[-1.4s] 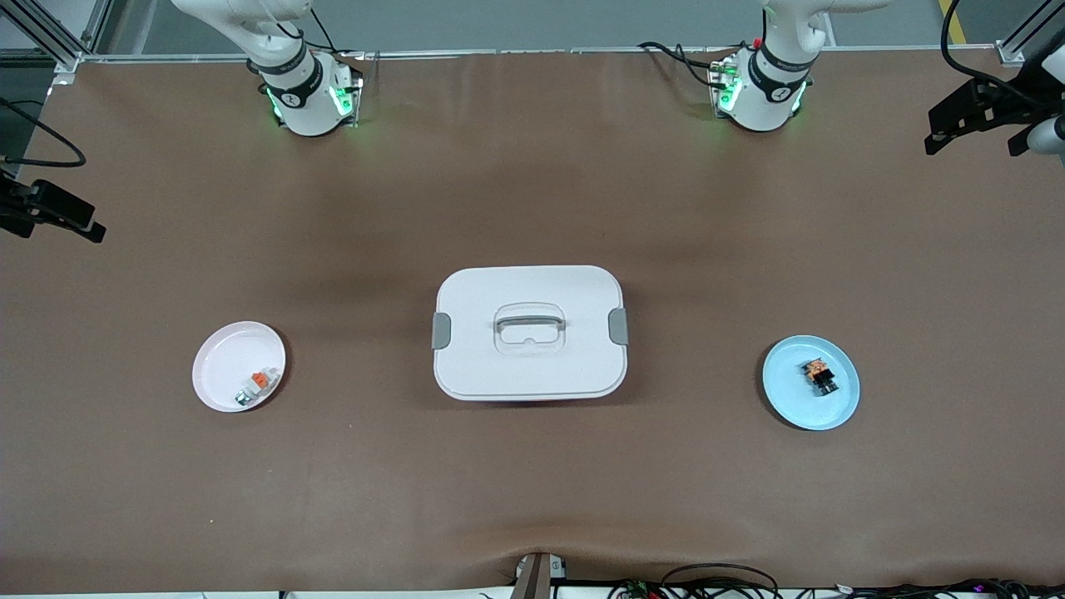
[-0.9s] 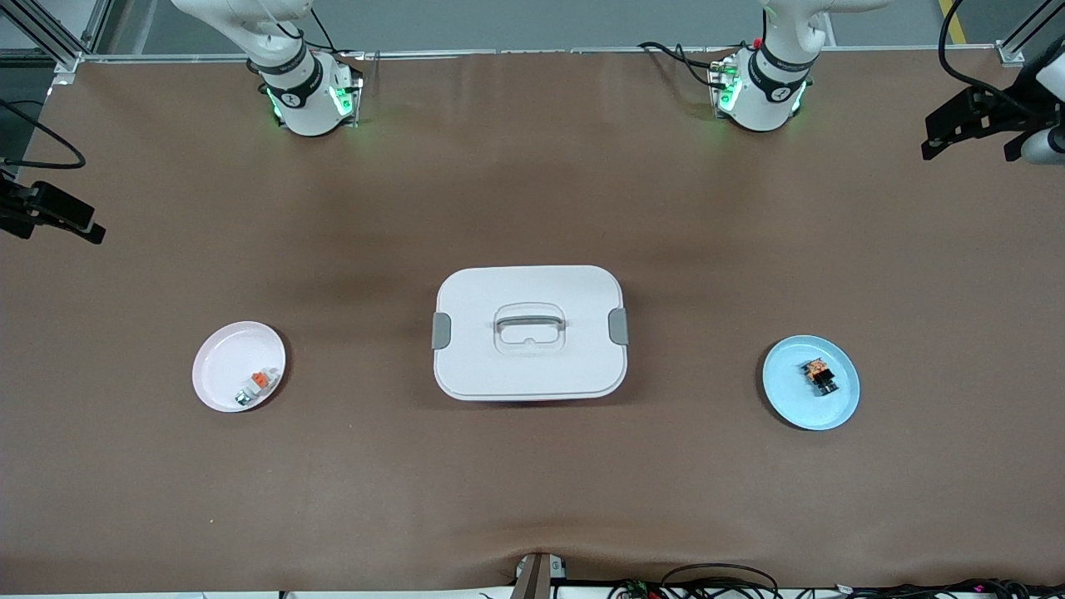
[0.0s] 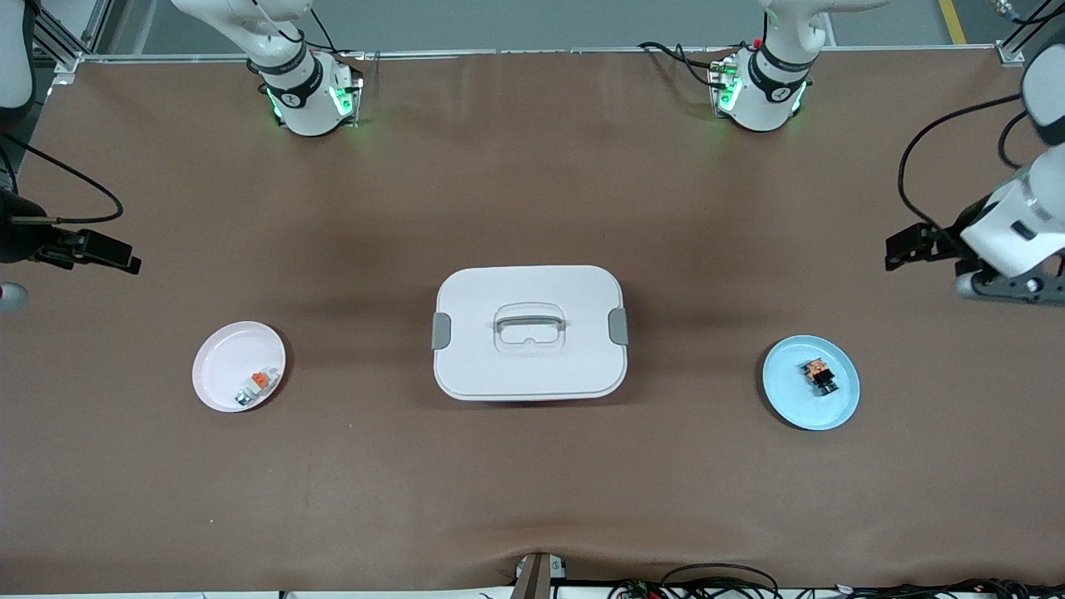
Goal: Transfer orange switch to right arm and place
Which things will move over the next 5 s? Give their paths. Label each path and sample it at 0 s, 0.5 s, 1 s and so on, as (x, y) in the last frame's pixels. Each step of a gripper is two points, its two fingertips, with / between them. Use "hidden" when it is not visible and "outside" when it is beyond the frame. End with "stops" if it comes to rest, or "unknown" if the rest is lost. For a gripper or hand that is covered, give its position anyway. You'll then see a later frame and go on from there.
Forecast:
robot's left gripper: (889, 267)/(953, 272) (871, 316)/(924, 344) (847, 354)/(886, 394) (835, 373)/(865, 417) (820, 365)/(849, 406) (814, 355)/(842, 395) (811, 351)/(838, 391) (809, 352)/(837, 391) (812, 354)/(839, 393) stops
robot's right gripper: (74, 262)/(135, 266) (14, 258)/(85, 255) outside/(65, 240) (20, 239)/(86, 243) (28, 236)/(93, 240) (21, 241)/(87, 245) stops

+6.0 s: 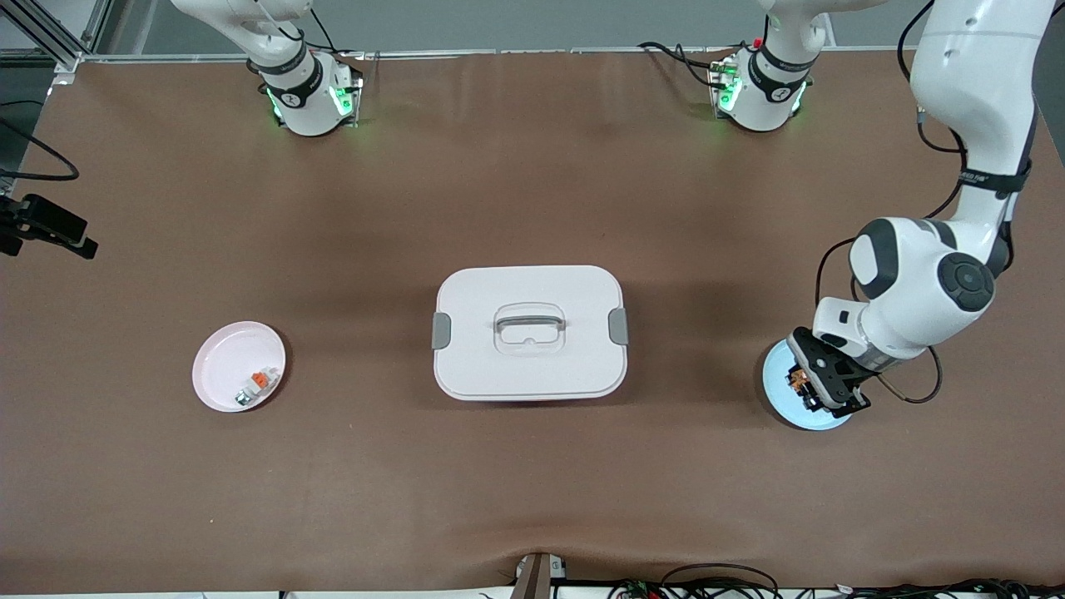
orange and black switch: (804, 386) (768, 372) (733, 359) (675, 348) (601, 345) (533, 343) (506, 316) (484, 293) (473, 282) stops
robot's left gripper: (794, 375)/(815, 409) (760, 361)/(788, 395) (715, 353)/(756, 366) (671, 350)/(706, 342) (583, 355)/(607, 328) (527, 362)/(540, 327) (491, 325)/(502, 288) (481, 307)/(493, 270) (460, 291)/(474, 254) stops
robot's right gripper: (21, 249)/(91, 252) (24, 250)/(94, 252) (22, 249)/(92, 252) (13, 244)/(83, 248) (49, 233)/(108, 233) (96, 251)/(134, 245) (198, 277)/(237, 264) (284, 278)/(317, 264) (356, 269)/(388, 268) (404, 253)/(439, 251) (429, 251)/(465, 245)

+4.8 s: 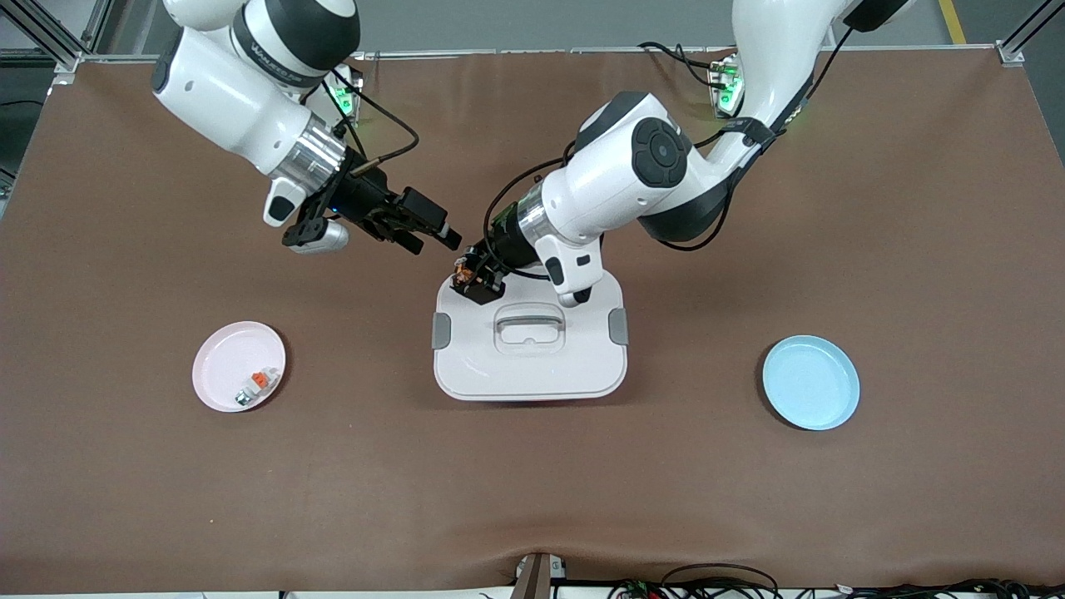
orange and black switch: (468, 276) (468, 276) (468, 277) (468, 277) (468, 278) (468, 280) (468, 280) (467, 282) (448, 290) (370, 305) (305, 312)
robot's left gripper: (459, 291)/(473, 254) (461, 292)/(474, 255) (461, 292)/(474, 255) (460, 291)/(473, 254) (461, 293)/(474, 255) (462, 294)/(475, 257) (462, 294)/(475, 257) (461, 300)/(479, 250) (506, 327)/(521, 276) (562, 354)/(583, 307) (681, 345)/(710, 298)
robot's right gripper: (422, 249)/(458, 245) (436, 264)/(474, 260) (444, 275)/(483, 272) (445, 275)/(484, 273) (448, 275)/(484, 273) (467, 276)/(482, 275) (467, 276)/(482, 275) (468, 276)/(483, 275) (456, 279)/(472, 278) (369, 303)/(388, 299) (286, 316)/(303, 301)

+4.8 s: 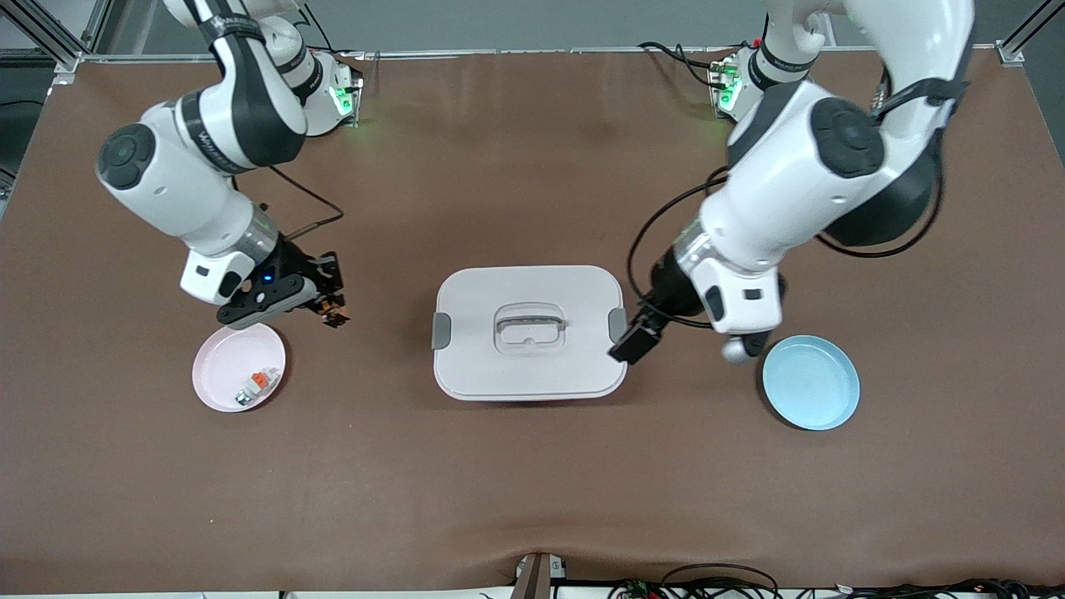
orange and black switch: (331, 313) (279, 310) (227, 308) (222, 323) (223, 333) (228, 341) (234, 348) stops
robot's left gripper: (615, 355)/(642, 309) (741, 342)/(778, 299) (842, 318)/(895, 285) (882, 303)/(940, 273) (924, 268)/(990, 243) (937, 232)/(1001, 210) (917, 227)/(982, 208) stops
robot's right gripper: (321, 310)/(340, 302) (258, 319)/(270, 301) (215, 318)/(223, 300) (203, 328)/(210, 311) (213, 348)/(221, 332) (217, 354)/(225, 339) (224, 357)/(231, 342) (228, 360)/(236, 345) (226, 365)/(239, 340) (219, 371)/(238, 330) (184, 368)/(208, 324)

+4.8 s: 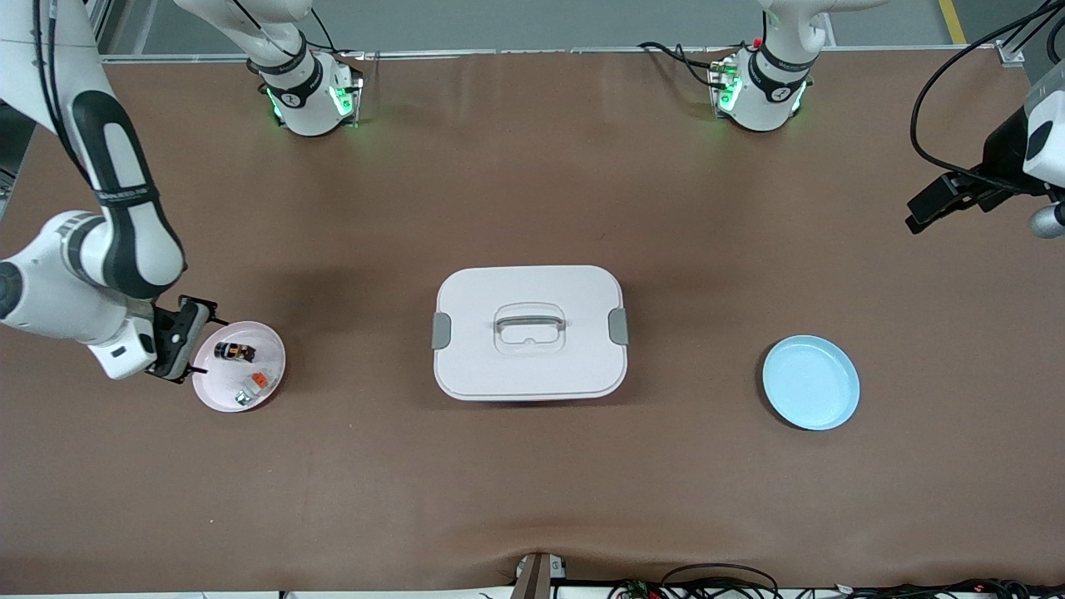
robot's left gripper: (912, 228)/(976, 208) (913, 228)/(977, 208) (913, 228)/(977, 207) (916, 227)/(980, 207) (918, 227)/(983, 206) (922, 227)/(987, 206) (922, 227)/(987, 206) (924, 226)/(989, 206) (927, 225)/(994, 206) (922, 212)/(990, 195) (915, 205)/(990, 200)
robot's right gripper: (201, 369)/(221, 325) (164, 367)/(196, 325) (142, 350)/(186, 319) (127, 316)/(180, 305) (119, 305)/(174, 306) (113, 290)/(169, 292) (76, 259)/(138, 261) (51, 250)/(116, 253) (47, 243)/(113, 245) (39, 234)/(106, 237) (30, 231)/(97, 235)

